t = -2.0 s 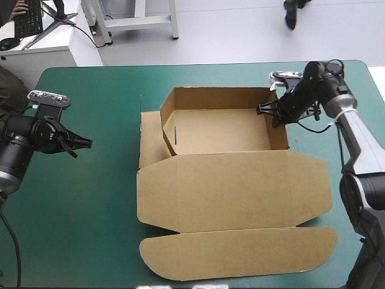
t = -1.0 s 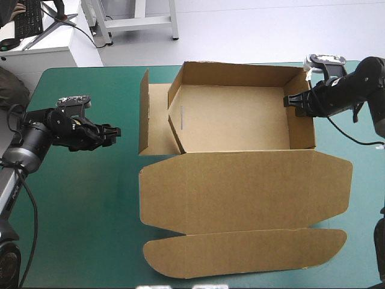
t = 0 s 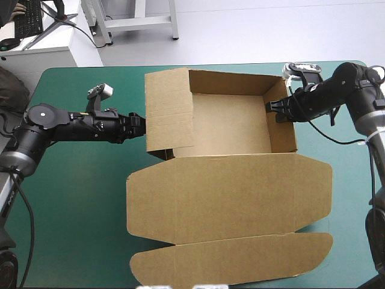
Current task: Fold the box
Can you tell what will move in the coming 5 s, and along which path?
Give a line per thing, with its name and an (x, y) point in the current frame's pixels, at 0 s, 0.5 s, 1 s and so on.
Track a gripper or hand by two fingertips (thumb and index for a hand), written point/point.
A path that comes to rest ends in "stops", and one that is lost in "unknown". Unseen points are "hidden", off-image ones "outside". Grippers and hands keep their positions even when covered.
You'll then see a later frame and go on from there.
brown cardboard box: (228, 180) (220, 188) (218, 191) (207, 195) (190, 193) (183, 195) (176, 198) (171, 201) (175, 200) (183, 201) (191, 203)
left gripper: (155, 123)/(155, 128) (159, 127)/(159, 131) (159, 131)/(159, 135) (154, 139)/(153, 143) (140, 142)/(140, 147) (133, 145)/(129, 149) (121, 151)/(114, 153) (116, 154)/(107, 154) (125, 145)/(117, 144) (138, 147)/(129, 146) (151, 150)/(142, 148)
right gripper: (278, 120)/(286, 119) (261, 124)/(269, 123) (254, 126)/(261, 124) (244, 131)/(251, 129) (229, 127)/(236, 125) (226, 130)/(233, 128) (221, 134)/(229, 132) (220, 138)/(227, 136) (228, 139)/(235, 138) (235, 141)/(242, 139) (241, 142)/(249, 140)
human hand: (20, 14)/(26, 13) (27, 15)/(32, 13) (24, 12)/(29, 9) (21, 13)/(26, 11) (21, 16)/(26, 14) outside outside outside outside outside (29, 50)/(27, 57)

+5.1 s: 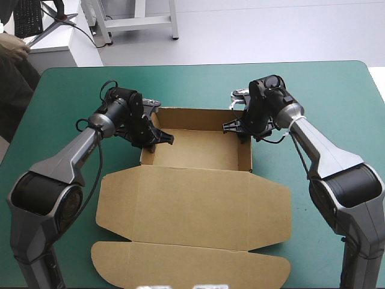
brown cardboard box: (192, 203) (192, 203) (192, 203) (192, 203) (192, 203) (201, 201) (235, 195) (310, 182) (329, 183) stops
left gripper: (153, 150)/(144, 148) (160, 148)/(137, 144) (152, 104)/(131, 102) (115, 123)/(98, 124) (78, 142)/(65, 146) (67, 194)/(46, 199) (71, 232)/(18, 239) (69, 245)/(5, 253) (68, 244)/(4, 253) (68, 244)/(4, 253) (69, 241)/(5, 250)
right gripper: (242, 142)/(250, 140) (241, 140)/(261, 138) (246, 114)/(269, 112) (244, 126)/(265, 124) (242, 138)/(261, 136) (247, 141)/(262, 140) (276, 132)/(285, 131) outside outside outside outside
human hand: (29, 50)/(27, 57) (33, 78)/(29, 85) (55, 54)/(52, 62) (114, 39)/(116, 43) (172, 25)/(179, 25) (218, 28)/(226, 28) (252, 28)/(257, 32) outside outside outside outside

